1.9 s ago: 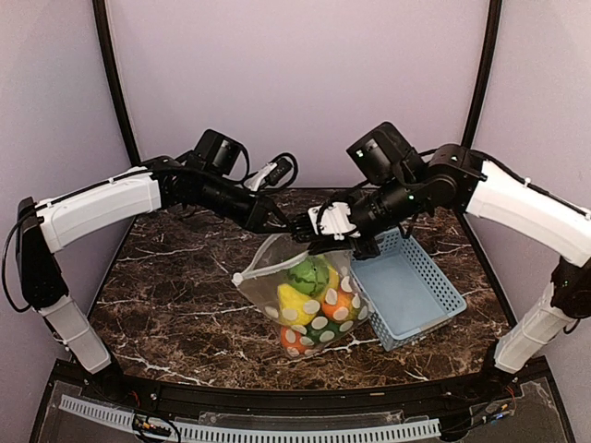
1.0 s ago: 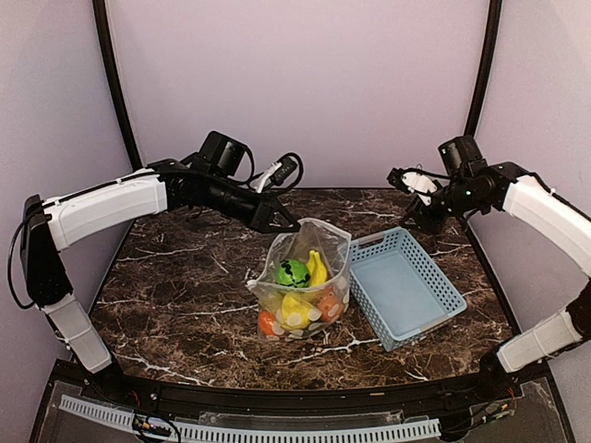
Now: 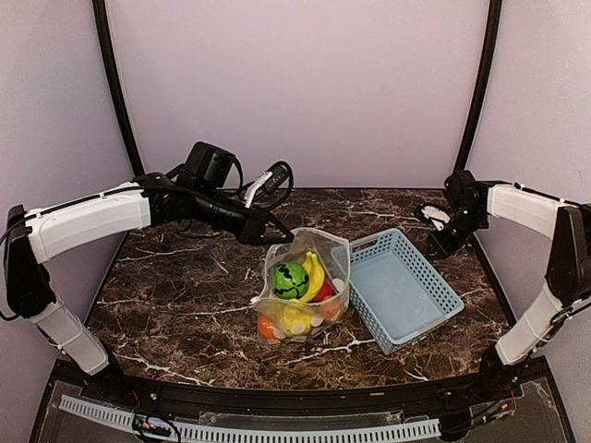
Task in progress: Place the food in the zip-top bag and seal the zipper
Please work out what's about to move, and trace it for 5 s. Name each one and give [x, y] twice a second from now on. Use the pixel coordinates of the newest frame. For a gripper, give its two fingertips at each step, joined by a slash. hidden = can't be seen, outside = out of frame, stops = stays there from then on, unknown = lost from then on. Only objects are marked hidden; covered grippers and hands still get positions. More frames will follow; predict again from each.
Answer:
light blue plastic basket: [401, 290] [401, 290] [405, 281] [414, 259] [419, 258] stops
robot's left gripper: [292, 239]/[292, 239] [292, 239]/[292, 239] [292, 239]/[292, 239] [293, 240]/[293, 240] [293, 242]/[293, 242] [303, 235]/[303, 236] [305, 238]/[306, 238] [296, 231]/[306, 237] [235, 209]/[246, 226] [250, 269]/[256, 281] [267, 279]/[274, 289]
robot's right gripper: [427, 257]/[434, 252] [424, 260]/[429, 256] [423, 262]/[425, 261] [444, 237]/[445, 237] [435, 212]/[444, 205] [362, 281]/[355, 258] [325, 312]/[317, 293] [307, 287]/[306, 286] [319, 258]/[319, 257] stops

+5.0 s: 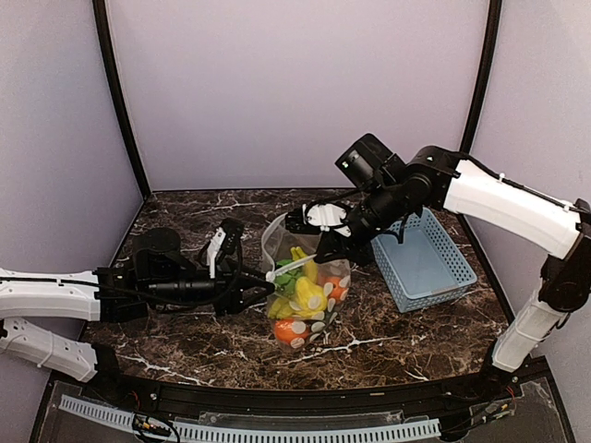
clear dotted zip-top bag of toy food: [305, 279] [304, 279] [302, 275] [301, 271] [299, 271] [299, 270] [301, 269] [300, 268] [297, 268] [297, 266] [303, 272]
robot's left gripper: [267, 279]/[274, 289] [276, 276]/[281, 282] [274, 267]/[276, 269] [263, 258]/[266, 261] [259, 257]/[261, 260] [255, 253]/[257, 256] [254, 251]/[256, 255] [253, 252]/[255, 255] [250, 252]/[252, 255] [247, 249]/[249, 252] [250, 246]/[251, 249]
robot's right gripper: [317, 261]/[317, 260] [314, 261]/[314, 260] [333, 220]/[334, 206] [361, 223]/[364, 211] [352, 251]/[348, 232] [348, 250]/[347, 248] [367, 231]/[366, 213] [361, 246]/[360, 223] [346, 232]/[345, 220] [350, 228]/[350, 228] [371, 222]/[371, 221]

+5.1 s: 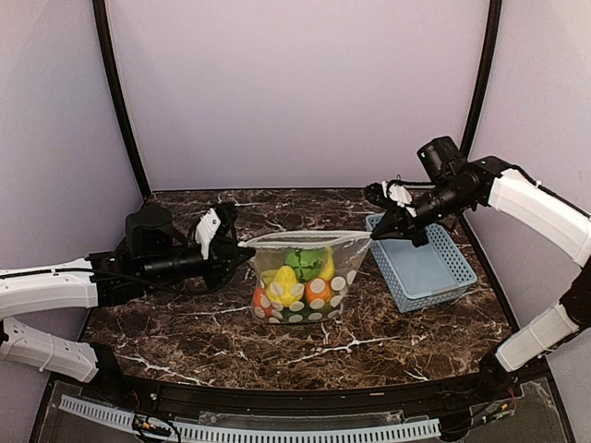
clear dotted zip-top bag of toy food: [304, 274] [307, 278] [307, 280] [307, 279] [306, 279] [299, 278] [289, 278] [283, 282] stops
robot's left gripper: [251, 248]/[253, 250] [262, 253]/[265, 258] [258, 256]/[264, 268] [254, 259]/[256, 263] [255, 258]/[255, 259] [254, 246]/[254, 247] [251, 251]/[252, 252] [243, 250]/[243, 251] stops
robot's right gripper: [373, 236]/[373, 235] [374, 244]/[374, 243] [375, 244]/[375, 243] [375, 245]/[375, 244] [375, 245]/[375, 243] [343, 217]/[340, 203] [277, 225]/[275, 211] [252, 241]/[249, 225] [245, 247]/[243, 236] [243, 245]/[243, 242] [243, 249]/[242, 243]

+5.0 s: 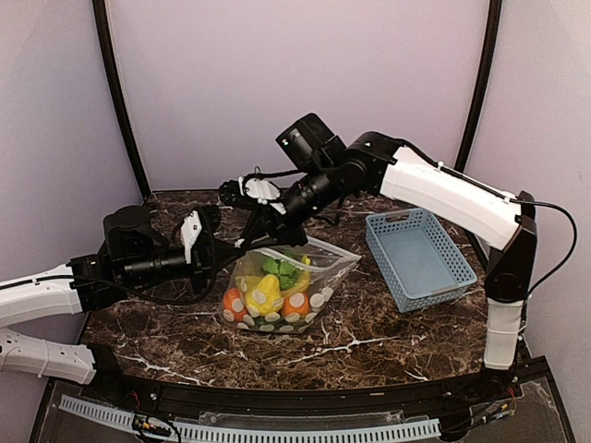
clear dotted zip-top bag of toy food: [283, 282] [282, 282] [280, 283] [287, 283] [290, 281] [290, 282] [291, 282] [295, 276] [298, 243] [291, 244] [284, 274]
robot's left gripper: [244, 250]/[244, 250] [243, 249]/[244, 250] [238, 246]/[239, 247] [237, 245]/[237, 246] [236, 246]/[236, 247] [236, 246]/[236, 247] [238, 247]/[238, 248] [239, 247]/[240, 248] [245, 191]/[245, 191] [236, 228]/[247, 237] [197, 196]/[228, 214]
robot's right gripper: [243, 249]/[242, 243] [242, 247]/[242, 244] [253, 246]/[252, 243] [287, 245]/[286, 242] [311, 248]/[311, 245] [337, 251]/[337, 248] [362, 253]/[362, 250] [365, 253]/[366, 250] [358, 196]/[359, 193] [349, 255]/[350, 245] [376, 230]/[384, 205]

